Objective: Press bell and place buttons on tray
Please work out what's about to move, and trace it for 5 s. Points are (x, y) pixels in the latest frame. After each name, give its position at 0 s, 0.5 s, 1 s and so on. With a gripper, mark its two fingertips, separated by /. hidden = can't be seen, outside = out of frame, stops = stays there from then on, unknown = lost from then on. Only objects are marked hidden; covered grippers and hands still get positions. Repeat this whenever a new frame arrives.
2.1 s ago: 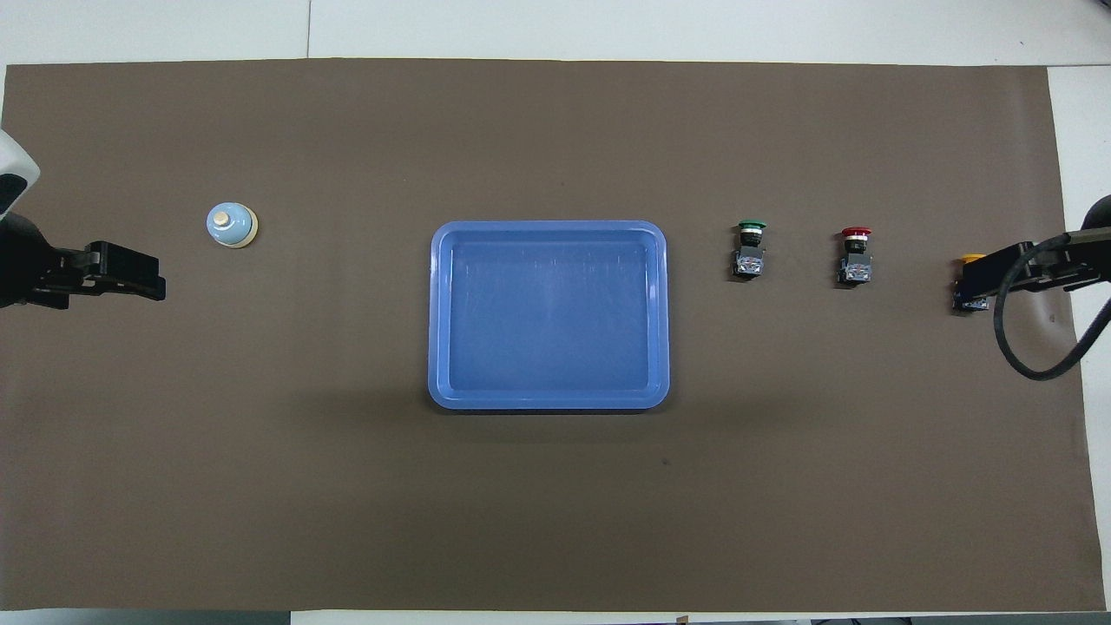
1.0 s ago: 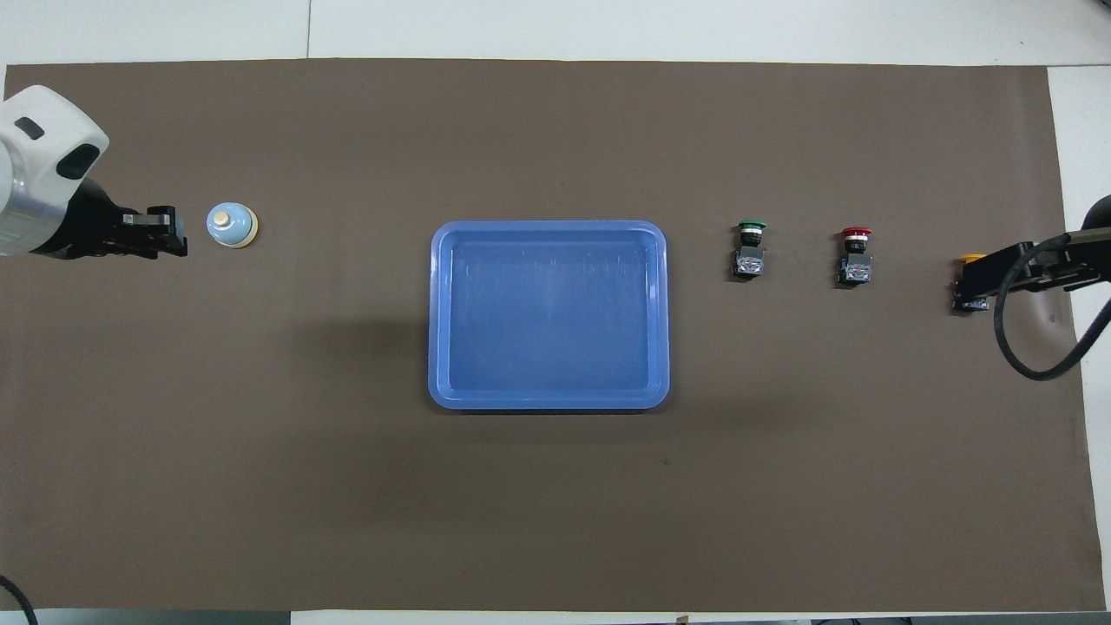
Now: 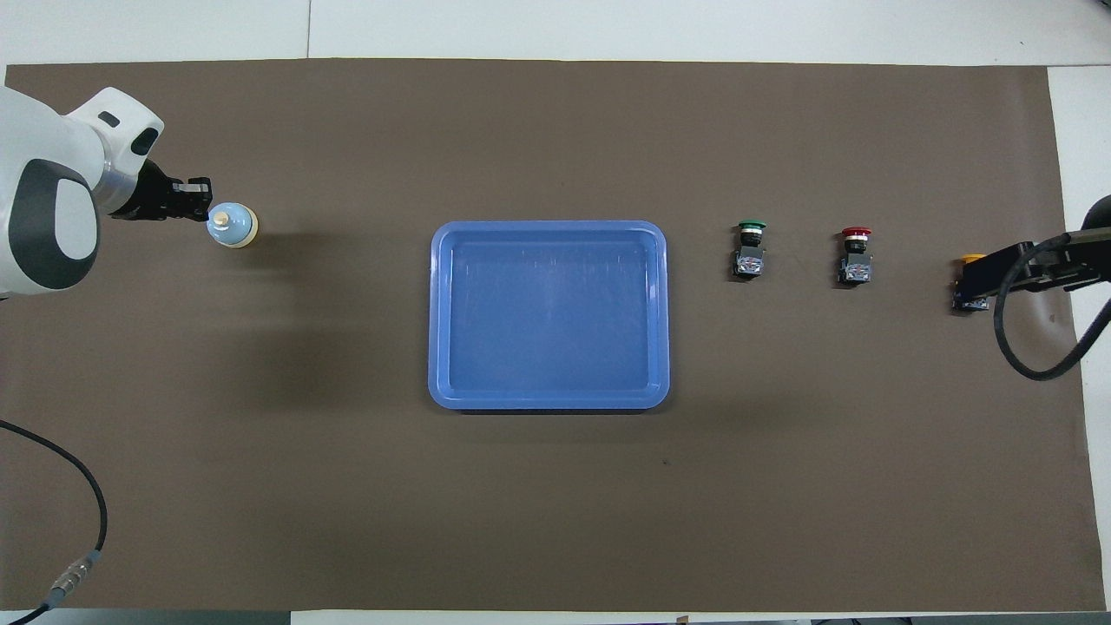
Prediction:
robot's left gripper: (195, 216)/(194, 216) (213, 225)/(212, 225) (211, 228)/(210, 228) (148, 219)/(137, 221) (149, 258)/(65, 269) (173, 283)/(79, 291) (183, 283)/(92, 290) (183, 290)/(92, 297) (182, 292)/(91, 300) (172, 291)/(80, 301) (171, 291)/(79, 301)
robot's right gripper: (1063, 279)/(968, 290) (1063, 279)/(968, 290) (1063, 279)/(968, 290) (1061, 286)/(965, 298) (1060, 287)/(965, 298) (996, 277)/(908, 285) (852, 268)/(781, 267) (791, 256)/(730, 253) (776, 257)/(718, 254) (755, 256)/(730, 253) (754, 239)/(727, 236)

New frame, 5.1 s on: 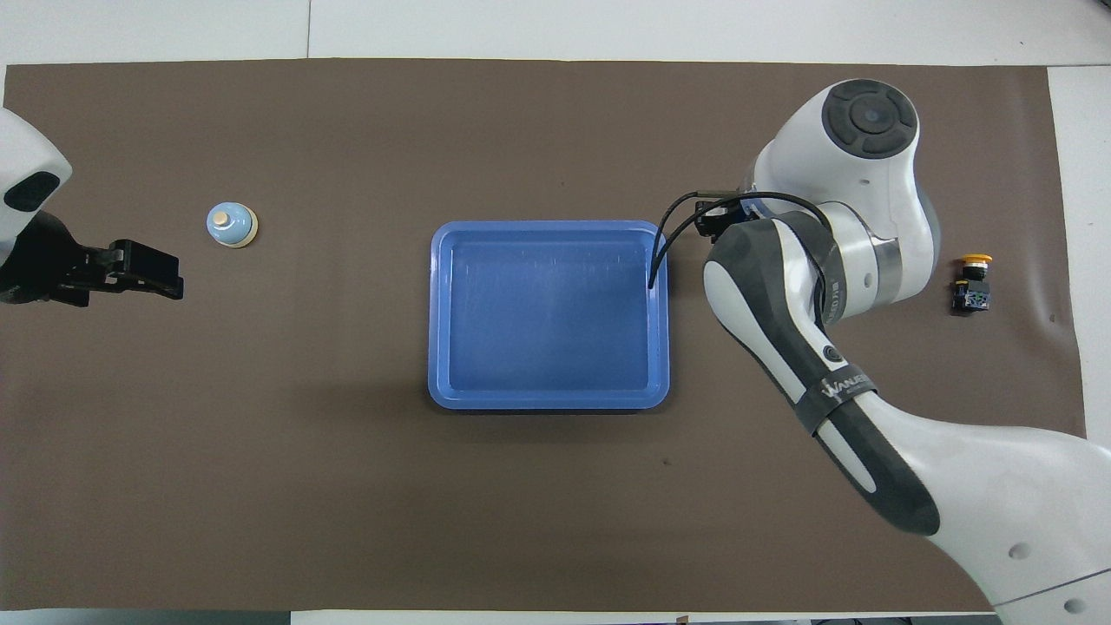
robot's right gripper: (742, 238)/(714, 236) (645, 280)/(617, 281) (629, 306)/(603, 307) (627, 314)/(594, 313) (760, 255)/(690, 243) (937, 238)/(867, 227) (900, 252)/(838, 243) (883, 271)/(831, 265) (872, 267)/(846, 265) (810, 231)/(780, 230) (629, 266)/(598, 267)

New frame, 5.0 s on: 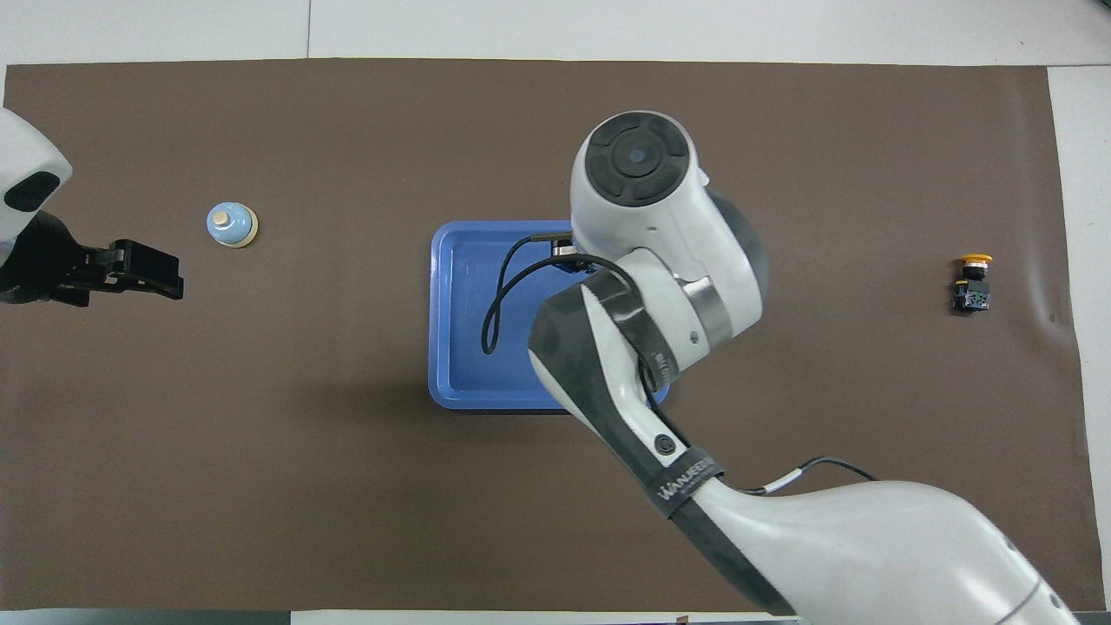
robot's right gripper: (624, 268)/(594, 269) (564, 291)/(537, 292) (566, 309)/(541, 310) (590, 304)/(527, 300) (772, 221)/(699, 206) (989, 208)/(913, 197) (1013, 269)/(948, 257) (1012, 287)/(954, 280) (989, 286)/(961, 283) (902, 233)/(870, 229) (659, 277)/(627, 272)

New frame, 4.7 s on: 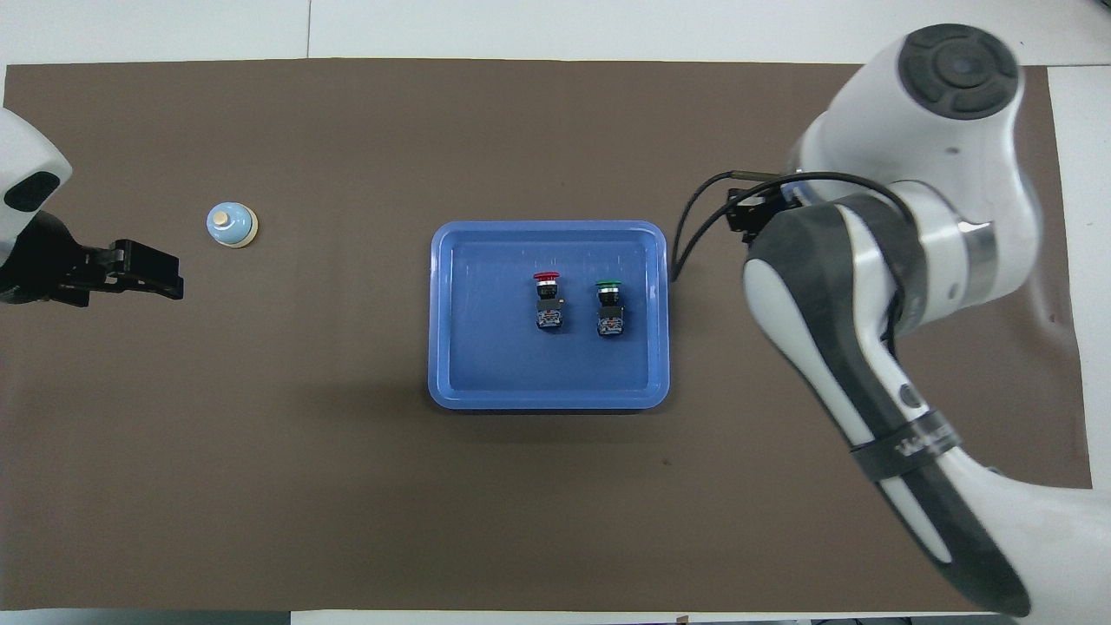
robot's left gripper: (171, 291)/(79, 301) (171, 291)/(79, 301) (171, 291)/(79, 301) (171, 291)/(79, 301) (171, 291)/(79, 301) (171, 291)/(79, 301) (171, 291)/(79, 301) (171, 291)/(79, 301) (178, 290)/(86, 299) (191, 251)/(164, 254) (220, 216)/(219, 216)
robot's right gripper: (786, 237)/(754, 233) (570, 307)/(539, 302) (500, 327)/(473, 324) (501, 326)/(475, 323) (515, 328)/(469, 323) (605, 265)/(539, 248) (783, 214)/(705, 202) (933, 210)/(844, 211) (1030, 266)/(928, 269) (1062, 296)/(961, 293) (1050, 295)/(951, 293)

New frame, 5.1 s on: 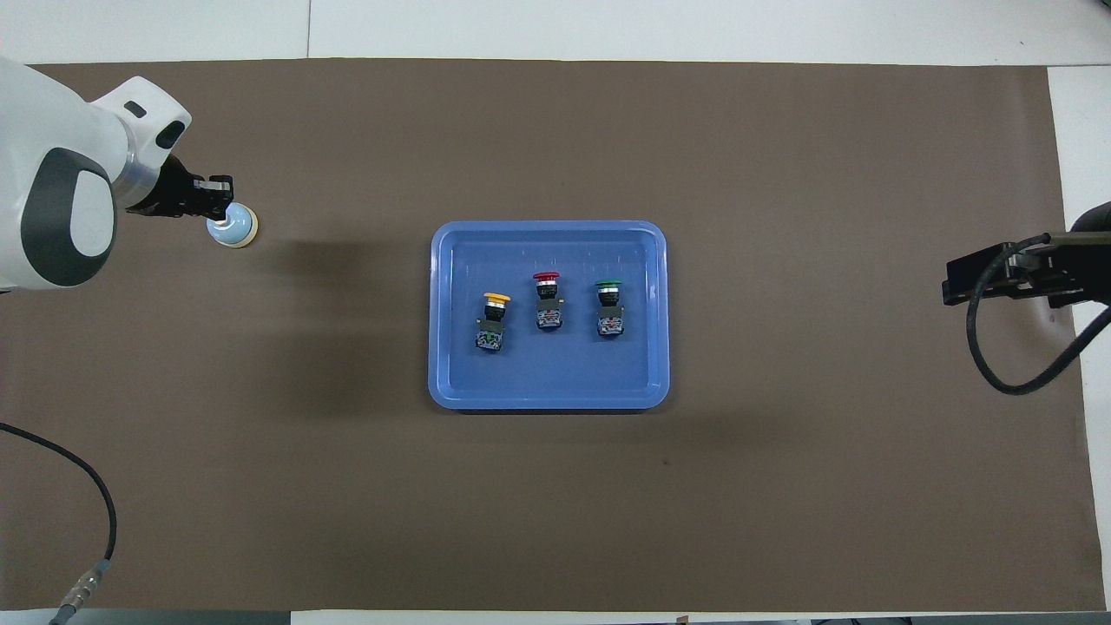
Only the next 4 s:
robot's left gripper: (214, 215)/(213, 215) (212, 215)/(211, 215) (215, 218)/(214, 219) (217, 218)/(216, 218) (149, 215)/(145, 216) (133, 275)/(56, 286) (162, 290)/(69, 301) (165, 301)/(73, 303) (163, 302)/(71, 305)

